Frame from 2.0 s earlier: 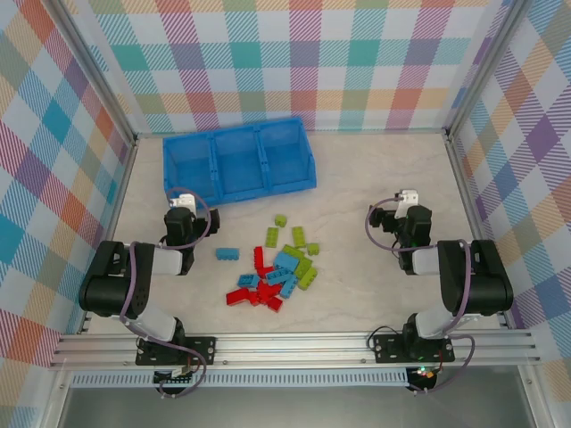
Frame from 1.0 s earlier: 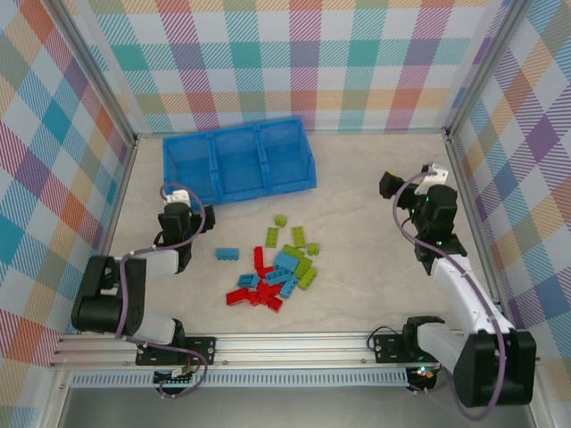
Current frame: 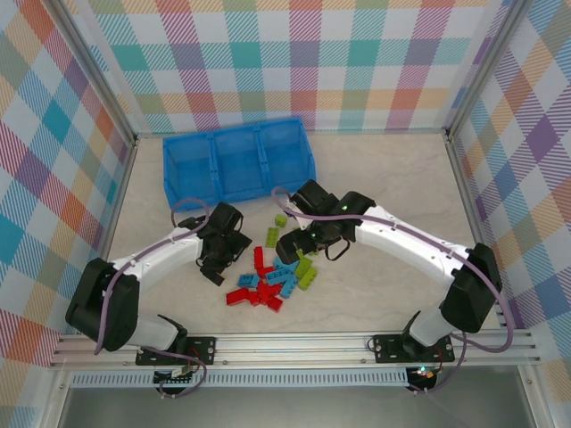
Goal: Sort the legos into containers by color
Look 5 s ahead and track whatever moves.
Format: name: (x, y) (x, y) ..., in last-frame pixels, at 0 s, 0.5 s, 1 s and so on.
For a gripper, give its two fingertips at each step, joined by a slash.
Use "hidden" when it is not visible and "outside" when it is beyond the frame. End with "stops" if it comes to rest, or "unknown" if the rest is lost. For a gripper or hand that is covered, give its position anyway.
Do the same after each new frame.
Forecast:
blue lego brick: hidden (227, 254) (226, 235) (226, 225) (232, 258) hidden (235, 258) hidden hidden (202, 190) (202, 190)
small green lego brick: (280, 220) (280, 220) (280, 220) (280, 220) (280, 220) (280, 220) (280, 220) (280, 220) (280, 220) (280, 220) (280, 207)
robot's left gripper: (224, 275)/(243, 249) (223, 261)/(234, 245) (224, 250)/(229, 243) (181, 179)/(185, 174) (210, 219)/(228, 208) (213, 266)/(244, 265) (228, 259)/(241, 260) (220, 222)/(228, 222) (188, 187)/(201, 182) (177, 173)/(203, 161) (197, 214)/(227, 226)
robot's right gripper: (285, 255)/(313, 240) (293, 257)/(321, 241) (289, 260)/(318, 245) (295, 250)/(324, 237) (297, 251)/(327, 239) (293, 255)/(322, 243) (292, 257)/(321, 245) (284, 266)/(312, 254) (284, 261)/(312, 250) (286, 248)/(317, 237) (279, 231)/(297, 222)

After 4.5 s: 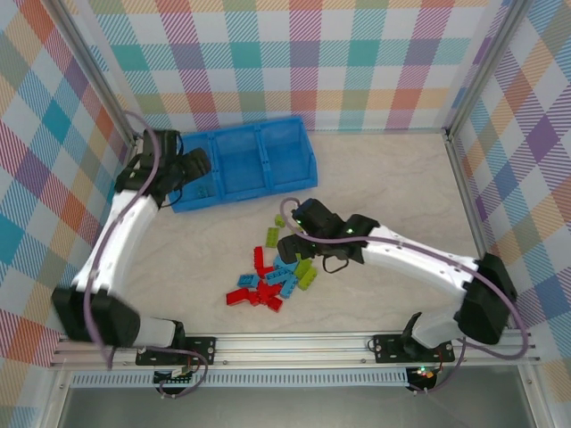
small green lego brick: (280, 220) (280, 207) (280, 193) (279, 180) stops
red lego brick: (259, 258) (259, 258) (259, 258) (259, 258) (259, 258) (259, 258) (259, 258) (259, 258) hidden hidden (249, 174)
robot's left gripper: (177, 173)/(202, 162) (196, 213)/(226, 224) (231, 252)/(243, 283) (236, 244)/(249, 275) (220, 225)/(245, 248) (215, 221)/(242, 227) (245, 252)/(265, 247) (255, 258)/(263, 257) (247, 210)/(254, 209) (237, 162)/(243, 160) (237, 165)/(250, 161)
robot's right gripper: (286, 248)/(317, 237) (280, 231)/(297, 222) (278, 222)/(283, 219) (282, 187)/(288, 184) (286, 162)/(296, 159) (288, 168)/(304, 163) (286, 248)/(305, 235) (294, 264)/(314, 251) (293, 261)/(313, 248) (295, 257)/(316, 246) (294, 255)/(316, 245)

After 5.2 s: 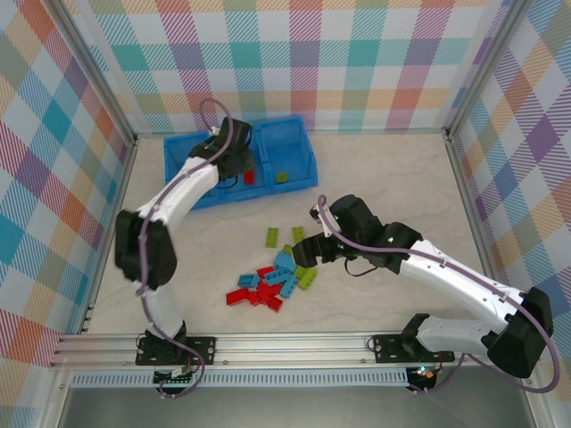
green lego brick: (272, 237) (272, 237) (272, 237) hidden hidden hidden (295, 171) stops
robot's left gripper: (235, 166)/(247, 162) (262, 223)/(278, 222) (264, 233)/(280, 234) (267, 234)/(275, 234) (288, 156)/(295, 156) (282, 151)/(296, 150) (269, 166)/(283, 163) (219, 246)/(236, 243) (216, 306)/(244, 290) (220, 310)/(245, 297) (222, 306)/(240, 297)
robot's right gripper: (294, 253)/(317, 243) (295, 252)/(320, 242) (297, 257)/(323, 247) (297, 257)/(323, 247) (301, 254)/(327, 244) (303, 253)/(330, 243) (303, 255)/(331, 246) (295, 254)/(322, 245) (290, 257)/(315, 247) stops

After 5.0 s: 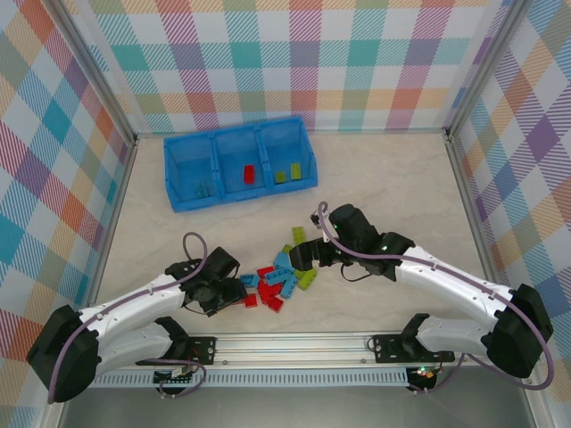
red lego brick: (232, 299) (232, 303) (233, 302) hidden (236, 182) (240, 182) stops
green lego brick: (299, 236) (299, 236) (299, 236) (299, 236) (299, 236) hidden hidden (299, 236) hidden hidden (290, 167)
robot's left gripper: (222, 306)/(240, 297) (220, 305)/(244, 295) (222, 303)/(241, 296) (223, 230)/(241, 222) (222, 168)/(243, 157) (203, 158)/(228, 148) (218, 237)/(245, 242) (224, 244)/(251, 250) (220, 242)/(251, 249) (225, 240)/(254, 249) (226, 250)/(255, 252)
robot's right gripper: (291, 256)/(316, 248) (291, 256)/(316, 248) (292, 257)/(317, 248) (294, 251)/(319, 242) (303, 246)/(329, 238) (275, 254)/(301, 240) (268, 266)/(291, 248) (288, 245)/(315, 235) (295, 238)/(303, 236) (294, 169)/(302, 168) (282, 164)/(298, 162)

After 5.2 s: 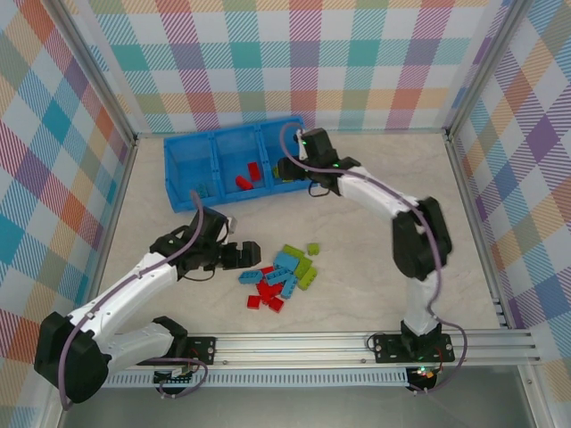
blue lego brick: (251, 277) hidden hidden hidden hidden (208, 189) stops
robot's left gripper: (227, 260)/(256, 256) (233, 285)/(262, 277) (239, 281)/(260, 275) (236, 276)/(254, 272) (187, 194)/(203, 182) (181, 181)/(203, 164) (191, 162)/(224, 159) (229, 236)/(244, 269) (244, 251)/(247, 288) (244, 249)/(249, 286) (241, 239)/(250, 275)
robot's right gripper: (282, 167)/(302, 164) (304, 214)/(329, 209) (306, 220)/(331, 218) (300, 226)/(325, 223) (280, 247)/(302, 238) (285, 245)/(309, 236) (285, 266)/(311, 252) (300, 252)/(327, 244) (309, 246)/(318, 244) (295, 175)/(304, 173) (279, 166)/(295, 162)

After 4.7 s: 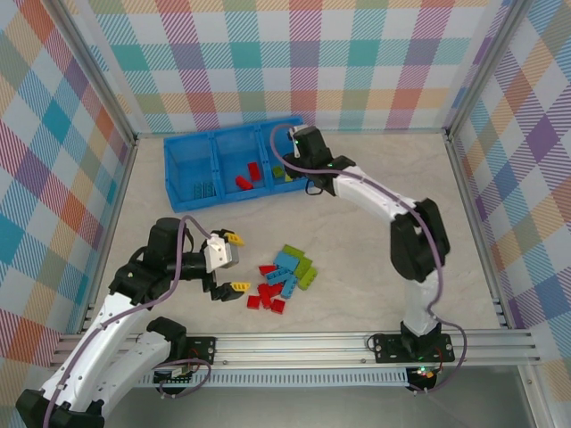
red lego brick: (265, 296) (265, 296) (265, 296) (266, 295) (268, 292) (271, 290) (273, 290) (280, 287) stops
red lego brick: (275, 289) (275, 289) (275, 289) (275, 289) (277, 289) (281, 288) (285, 287) (292, 284) stops
blue lego brick: (278, 276) (278, 276) (278, 276) (278, 276) (279, 276) (282, 275) (283, 274) (289, 271) stops
blue lego brick: (289, 286) (289, 286) (289, 286) (289, 286) (290, 287) (293, 287) (296, 287) (302, 287) stops
robot's left gripper: (243, 245)/(249, 282) (239, 236)/(250, 270) (212, 224)/(241, 224) (233, 293)/(259, 296) (246, 300)/(264, 304) (244, 297)/(259, 301) (248, 297)/(265, 300) (257, 293)/(276, 298) (262, 290)/(283, 300) (273, 288)/(289, 296) (250, 290)/(266, 296)
robot's right gripper: (289, 161)/(298, 159) (278, 164)/(296, 160) (293, 203)/(315, 193) (302, 257)/(323, 249) (302, 257)/(323, 250) (302, 256)/(325, 250) (302, 256)/(325, 250) (303, 258)/(326, 252) stops

